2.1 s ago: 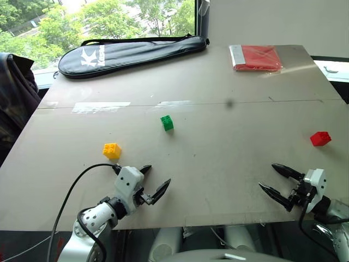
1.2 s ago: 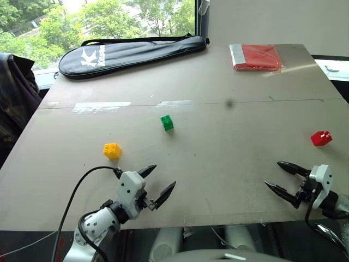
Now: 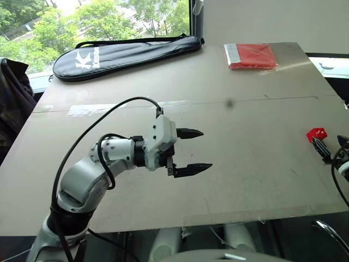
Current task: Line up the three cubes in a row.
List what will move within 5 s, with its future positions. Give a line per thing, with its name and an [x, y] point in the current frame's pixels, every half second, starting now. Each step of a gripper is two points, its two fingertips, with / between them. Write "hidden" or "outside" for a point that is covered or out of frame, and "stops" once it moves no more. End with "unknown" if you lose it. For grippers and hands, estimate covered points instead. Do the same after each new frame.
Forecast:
red cube: [317, 135] [317, 135] [299, 139] [259, 147] [244, 142] [238, 145] stops
left gripper: [204, 134]/[213, 164] [206, 133]/[215, 165] [201, 136]/[211, 167] [191, 145]/[200, 175] [182, 147]/[191, 177] [177, 146]/[188, 175] [179, 147]/[189, 176] [180, 147]/[190, 177] [181, 147]/[191, 177] [182, 148]/[192, 178] [172, 140]/[188, 164]
right gripper: [338, 136]/[312, 138] [327, 129]/[305, 131] [302, 133]/[288, 138] [253, 141]/[249, 152] [236, 138]/[237, 150] [230, 140]/[233, 152] [231, 137]/[235, 154] [233, 134]/[237, 156] [235, 132]/[239, 156] [237, 130]/[242, 153] [259, 117]/[259, 141]

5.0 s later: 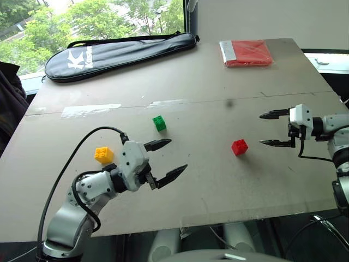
green cube: [159, 123] [162, 123] [162, 123] [164, 122] [165, 121] [166, 121] [174, 126] [193, 141] [209, 151] [215, 149] [218, 148]
left gripper: [172, 140]/[188, 164] [148, 128]/[171, 140] [158, 125]/[178, 134] [159, 125]/[182, 129] [157, 125]/[180, 127] [159, 124]/[177, 124] [167, 125]/[180, 127] [189, 138]/[199, 147] [206, 143]/[213, 159] [213, 139]/[218, 158] [215, 138]/[222, 156]
right gripper: [259, 117]/[259, 141] [288, 124]/[281, 148] [289, 131]/[279, 155] [288, 129]/[280, 154] [287, 131]/[279, 157] [287, 132]/[279, 158] [286, 132]/[278, 158] stops

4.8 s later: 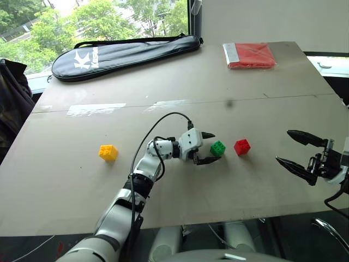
yellow cube: [108, 152] [108, 152] [108, 152] [108, 153] [107, 153] [105, 154] [107, 153] [111, 151] [111, 150] [112, 150] [142, 148]
left gripper: [215, 136]/[221, 157] [214, 140]/[222, 154] [216, 146]/[224, 156] [217, 144]/[225, 155] [218, 143]/[224, 158] [212, 143]/[219, 163] [170, 137]/[187, 152] [117, 146]/[144, 152] [98, 154]/[126, 155] [103, 153]/[123, 152] [136, 149]/[148, 152]
right gripper: [287, 132]/[275, 157] [288, 130]/[276, 155] [289, 129]/[276, 154] [287, 132]/[276, 157] [287, 131]/[275, 157] [286, 131]/[275, 157] [275, 131]/[271, 159] [268, 133]/[268, 160] [268, 138]/[269, 166] [269, 139]/[269, 169] [270, 140]/[270, 170]

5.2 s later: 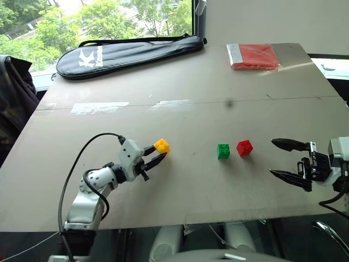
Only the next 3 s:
yellow cube: [162, 147] [199, 150] [203, 151] [201, 152] [200, 152] stops
left gripper: [156, 146]/[167, 153] [196, 145]/[200, 156] [200, 145]/[203, 157] [198, 146]/[202, 158] [197, 145]/[201, 160] [194, 143]/[197, 163] [190, 143]/[193, 166]
right gripper: [271, 141]/[269, 170] [275, 147]/[270, 175] stops

